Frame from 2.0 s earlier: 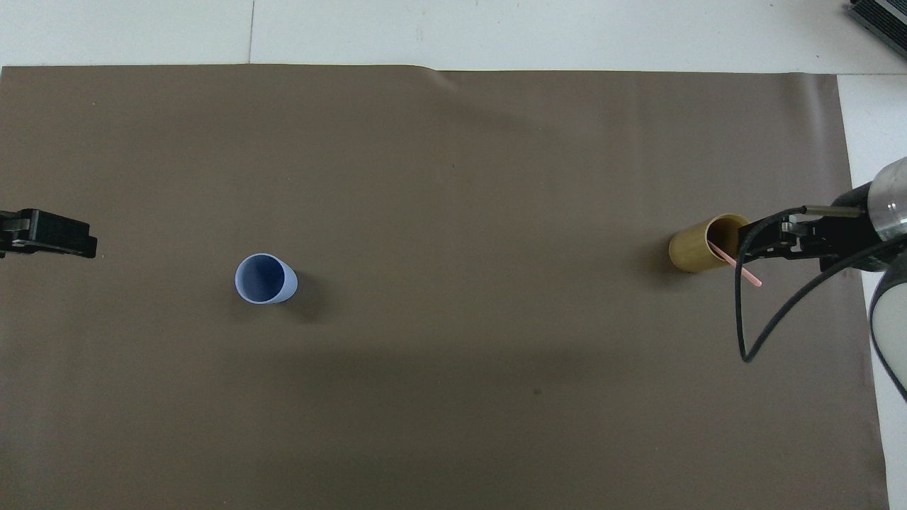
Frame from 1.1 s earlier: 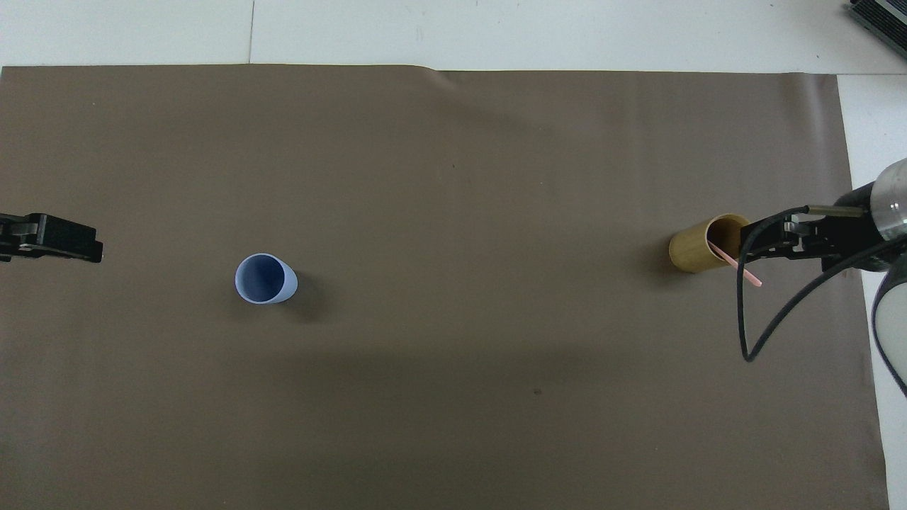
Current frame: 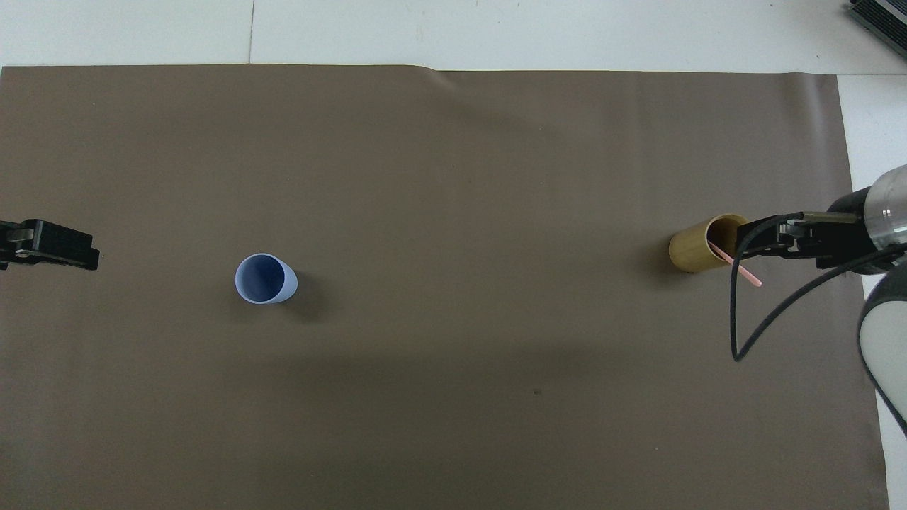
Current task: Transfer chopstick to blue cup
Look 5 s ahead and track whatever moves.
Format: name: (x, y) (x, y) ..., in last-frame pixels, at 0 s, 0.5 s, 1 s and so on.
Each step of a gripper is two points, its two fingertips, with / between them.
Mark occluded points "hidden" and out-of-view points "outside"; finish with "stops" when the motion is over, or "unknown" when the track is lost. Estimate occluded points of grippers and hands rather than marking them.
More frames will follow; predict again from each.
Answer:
blue cup: (266, 279) (266, 279) (266, 279) (266, 279) (266, 279) (266, 278) (261, 252) (323, 223) (431, 247) (492, 279) (500, 282)
robot's left gripper: (86, 258)/outside (136, 259)/(62, 260) (205, 274)/(144, 274) (250, 288)/(195, 288) (260, 284)/(207, 285) (255, 283)/(236, 283) (239, 249)/(237, 249) (297, 221)/(294, 221) (408, 247)/(405, 248) (467, 278)/(464, 278) (476, 283)/(473, 283)

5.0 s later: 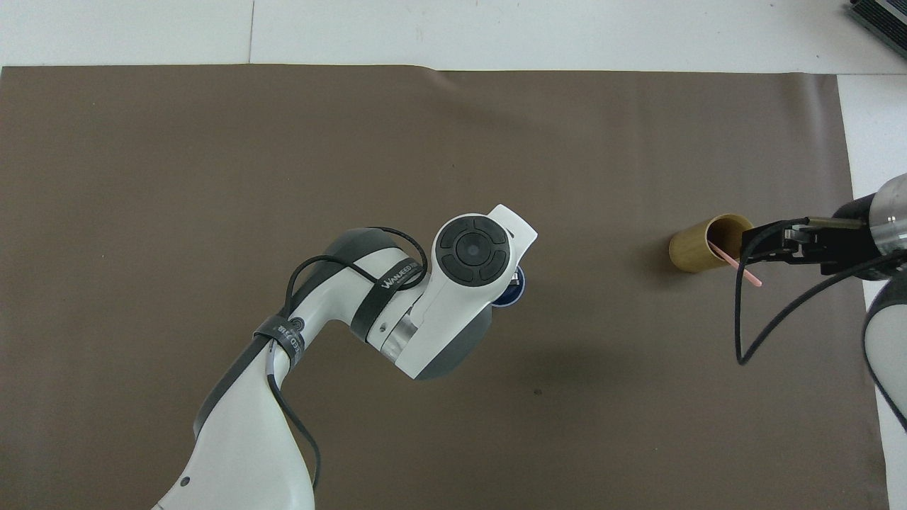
pink chopstick: (728, 259) (728, 259) (728, 259) (728, 259) (729, 259) (730, 259) (743, 251) (765, 253) (711, 257) (623, 259) (531, 283)
robot's left gripper: (476, 283)/(473, 284) (472, 264)/(448, 267) (372, 213)/(311, 223) (239, 224)/(170, 229) (163, 235)/(93, 236) (113, 246)/(34, 245) (89, 258)/(5, 257) stops
robot's right gripper: (824, 268)/(747, 259) (820, 270)/(744, 261) (806, 275)/(737, 272) (786, 285)/(727, 281) (769, 277)/(735, 277) (753, 280)/(748, 280) (777, 273)/(771, 273) (808, 274)/(801, 274) (763, 278)/(756, 277) (634, 272)/(629, 267) (533, 298)/(529, 292)

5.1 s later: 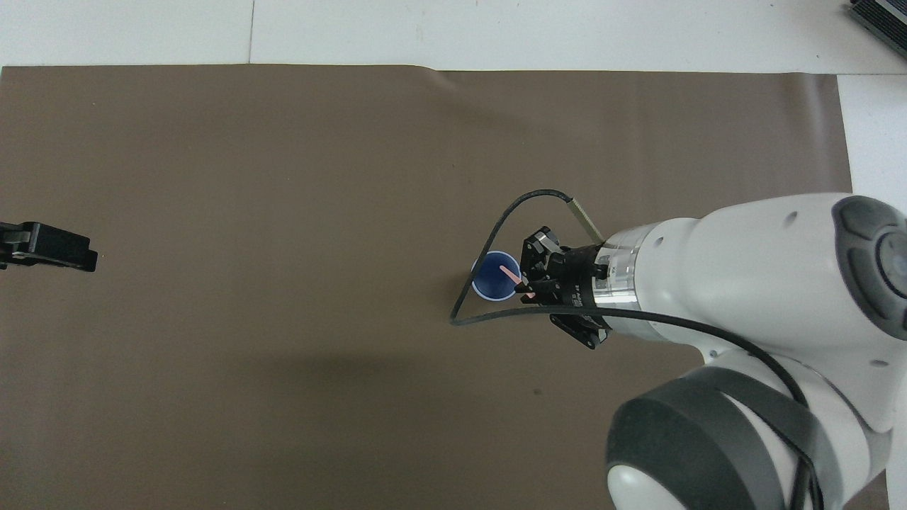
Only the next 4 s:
pink chopstick: (522, 286) (510, 288) (497, 295) (501, 300) (511, 296) stops
robot's right gripper: (527, 298)/(524, 292) (514, 303)/(511, 297) (503, 312)/(495, 299) (505, 315)/(494, 298) (538, 313)/(511, 278) (676, 309)/(611, 281) (759, 284)/(684, 276) (812, 250)/(733, 241) (812, 249)/(733, 242)

